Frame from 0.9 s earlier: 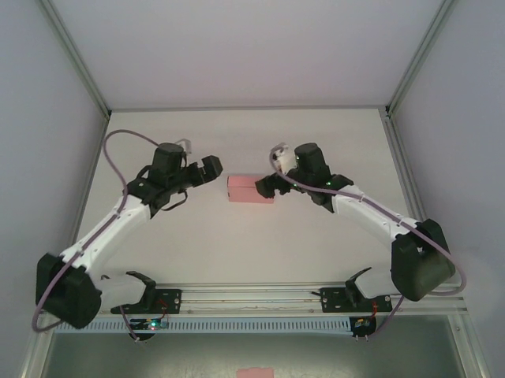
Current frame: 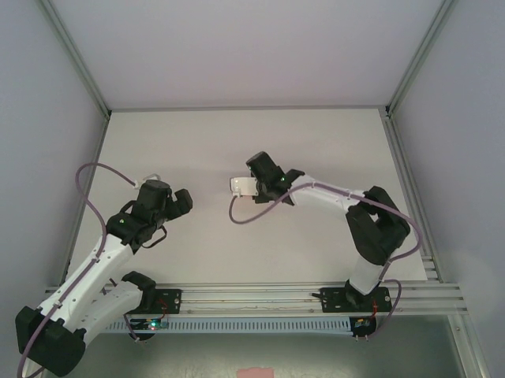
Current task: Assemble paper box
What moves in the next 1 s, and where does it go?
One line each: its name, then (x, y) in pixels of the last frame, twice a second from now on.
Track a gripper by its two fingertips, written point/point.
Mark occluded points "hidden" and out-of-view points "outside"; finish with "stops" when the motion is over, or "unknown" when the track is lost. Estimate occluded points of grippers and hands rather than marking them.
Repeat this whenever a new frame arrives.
left gripper: (191, 206)/(187, 195) (190, 205)/(186, 194) (179, 183)/(148, 188)
right gripper: (254, 194)/(252, 186) (265, 226)/(264, 193) (321, 190)/(352, 181)

